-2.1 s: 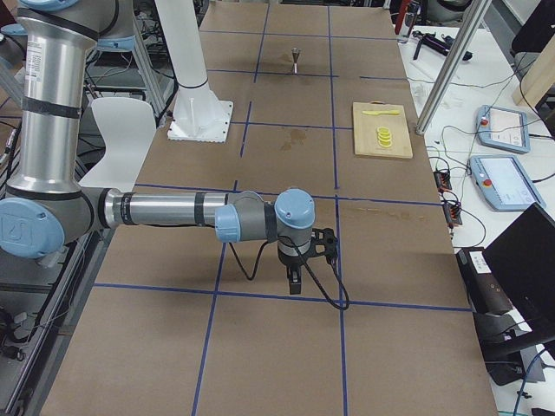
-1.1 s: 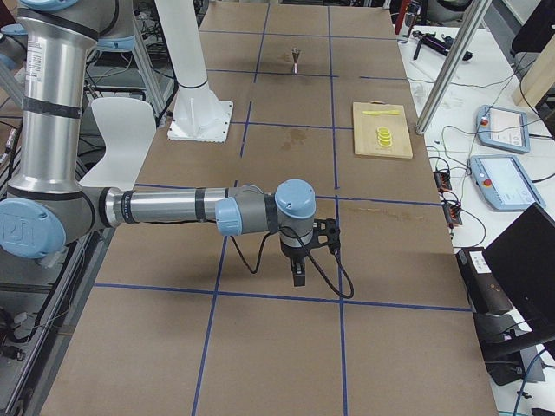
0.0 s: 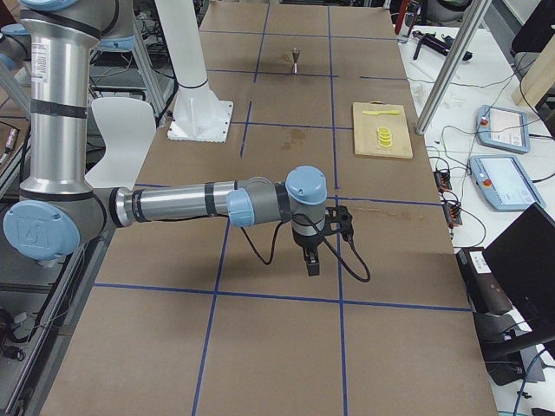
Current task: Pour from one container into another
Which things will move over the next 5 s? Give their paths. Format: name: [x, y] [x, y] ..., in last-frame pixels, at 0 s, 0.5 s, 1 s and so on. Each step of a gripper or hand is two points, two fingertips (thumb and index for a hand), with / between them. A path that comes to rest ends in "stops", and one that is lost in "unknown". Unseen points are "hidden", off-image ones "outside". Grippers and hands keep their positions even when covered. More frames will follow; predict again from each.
robot's left gripper: outside outside outside outside [329, 9]/[321, 16] [318, 20]/[311, 25] [308, 29]/[302, 35] [299, 40]/[294, 48] [298, 46]/[292, 55] [298, 53]/[292, 62] [298, 56]/[292, 65]
robot's right gripper: [307, 244]/[312, 272] [310, 241]/[316, 269] [313, 238]/[320, 266] [314, 236]/[322, 264] [312, 238]/[320, 265] stops

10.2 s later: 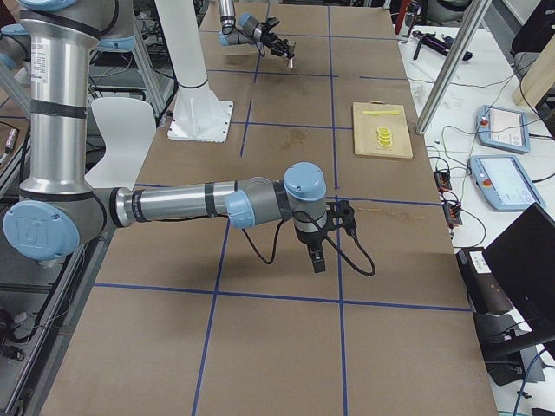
metal jigger: [291, 55] [293, 54] [294, 52] [301, 56] [313, 67] [321, 76] [317, 81] [314, 86] stops
robot's left gripper: [292, 57]/[290, 58] [291, 56]/[288, 58] [295, 53]/[291, 55] [301, 60]/[297, 62] [315, 70]/[311, 72] [325, 82]/[320, 83] [318, 92]/[313, 93] [314, 96]/[309, 96] stops
robot's right gripper: [312, 240]/[319, 268] [312, 241]/[319, 269] [313, 240]/[320, 268] [313, 239]/[320, 268] [313, 240]/[318, 268] [313, 240]/[317, 268] [314, 239]/[318, 267] [318, 226]/[322, 254] [315, 185]/[315, 212] [311, 167]/[306, 189] [300, 167]/[293, 187]

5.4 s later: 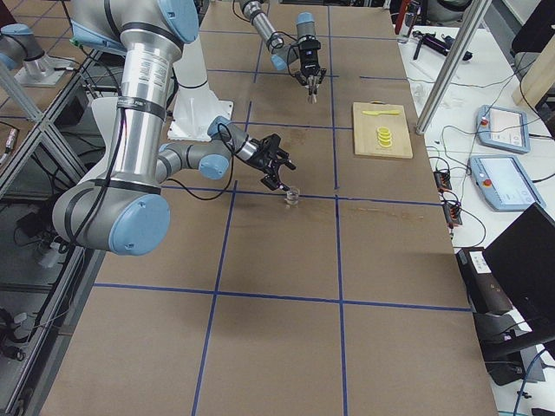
white chair: [117, 147] [117, 147] [117, 147] [117, 147] [117, 147] [117, 147] [115, 150] [110, 156] [104, 163] [79, 220] [52, 282]
hand on the left: outside outside outside outside outside outside outside outside [85, 105]/[80, 113] [67, 155]/[59, 162] [48, 209]/[38, 215]
hand on the right: outside outside outside outside outside outside outside outside [117, 107]/[120, 115] [99, 159]/[104, 168] [80, 215]/[88, 226]
robot's right gripper: [295, 170]/[289, 189] [294, 175]/[289, 194] [294, 179]/[289, 197] [293, 181]/[289, 199] [294, 181]/[291, 198] [294, 186]/[290, 203] [294, 189]/[290, 205] [294, 191]/[291, 206] [295, 191]/[293, 203] stops

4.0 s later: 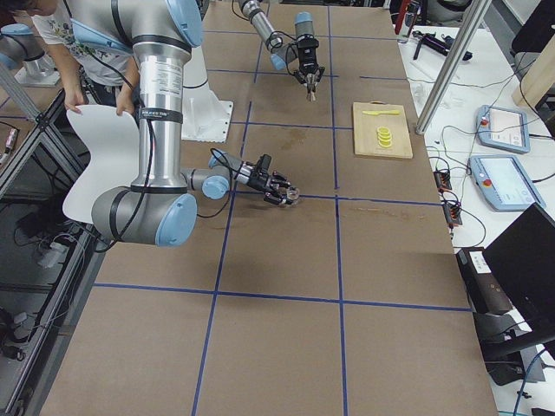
small clear glass cup: [292, 196] [293, 194] [294, 192] [296, 184] [300, 168] [306, 148] [314, 124] [317, 109] [315, 101] [314, 93] [313, 89]
white chair: [104, 163] [77, 224] [50, 286] [36, 317] stops
hand on the left: [85, 105]/[80, 113] [66, 159]/[58, 166] [46, 213]/[36, 218] [36, 240]/[25, 245] outside outside outside outside outside [39, 231]/[35, 238] [39, 229]/[35, 236]
hand on the right: [117, 107]/[120, 115] [98, 163]/[103, 172] [78, 219]/[86, 229] [68, 247]/[78, 258] outside outside outside outside outside [45, 232]/[43, 240] [46, 230]/[44, 238]
robot's right gripper: [296, 191]/[293, 202] [296, 194]/[293, 204] [297, 195]/[294, 203] [300, 185]/[298, 194] [304, 162]/[305, 170] [310, 145]/[312, 152] [316, 124]/[319, 130] [319, 105]/[323, 110] [318, 97]/[322, 100] [315, 94]/[319, 96] [312, 92]/[316, 93]

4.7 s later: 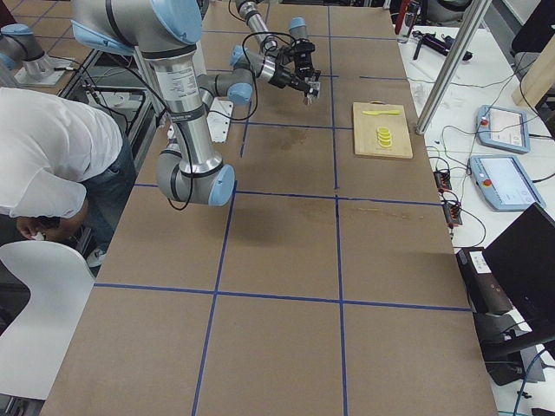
hand on the left: [39, 231]/[35, 238] [40, 227]/[36, 234] [40, 222]/[37, 230] [38, 219]/[35, 228] [32, 220]/[28, 227] [26, 220]/[21, 227] stops
hand on the right: [45, 232]/[43, 240] [46, 228]/[45, 237] [47, 223]/[47, 233] [48, 221]/[49, 231] outside outside outside [28, 216]/[20, 226] [32, 216]/[27, 225] [37, 215]/[37, 223] [39, 215]/[42, 223]

